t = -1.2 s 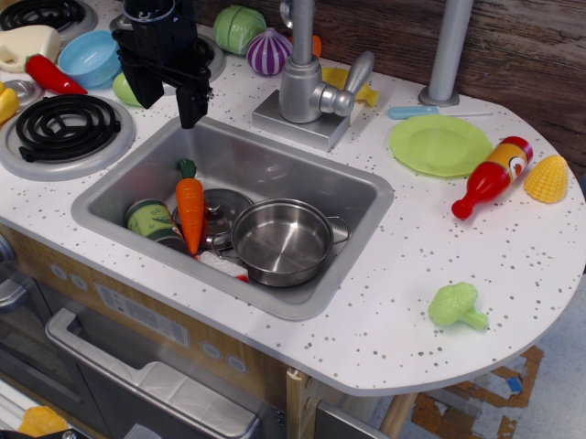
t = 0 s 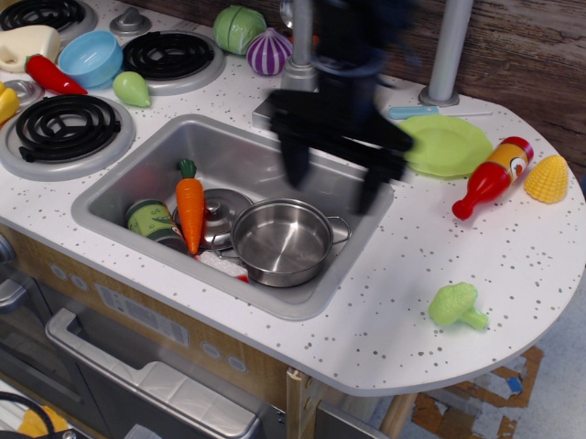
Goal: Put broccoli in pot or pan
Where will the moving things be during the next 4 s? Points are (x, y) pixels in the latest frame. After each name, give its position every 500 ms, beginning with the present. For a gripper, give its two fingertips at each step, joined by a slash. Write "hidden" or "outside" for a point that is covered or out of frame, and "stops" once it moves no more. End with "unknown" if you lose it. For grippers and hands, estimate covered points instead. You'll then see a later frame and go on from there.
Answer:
green toy broccoli: (457, 306) (457, 306) (457, 306) (457, 306) (455, 304) (414, 272) (343, 223) (309, 226) (305, 248)
black robot gripper: (296, 187)/(363, 212) (398, 236)/(474, 259) (446, 278)/(526, 300) (421, 302)/(497, 321) (423, 305)/(482, 319) (387, 273)/(434, 285) (320, 221)/(359, 236) (280, 203)/(319, 222) (270, 205)/(312, 228)

